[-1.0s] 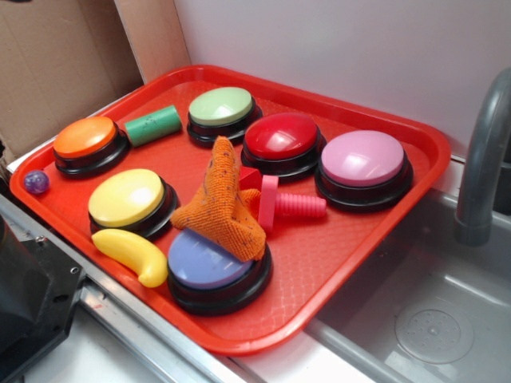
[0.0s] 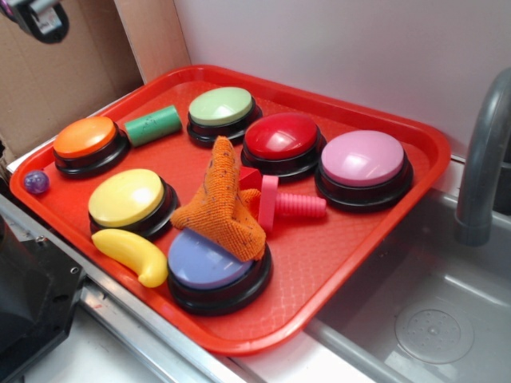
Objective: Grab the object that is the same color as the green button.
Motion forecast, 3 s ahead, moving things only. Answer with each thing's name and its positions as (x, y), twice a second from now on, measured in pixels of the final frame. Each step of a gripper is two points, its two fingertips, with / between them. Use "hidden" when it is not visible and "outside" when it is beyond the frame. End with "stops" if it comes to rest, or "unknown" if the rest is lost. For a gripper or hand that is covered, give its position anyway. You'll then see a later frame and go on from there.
green cylinder: (152, 125) (152, 125) (152, 125) (155, 128) (157, 132) (139, 105) (121, 78)
robot's right gripper: (37, 24)/(63, 38) (72, 38)/(95, 59) (115, 77)/(137, 102) (150, 125)/(166, 150) (159, 132)/(174, 153) (150, 123)/(165, 139) (129, 83)/(151, 94)

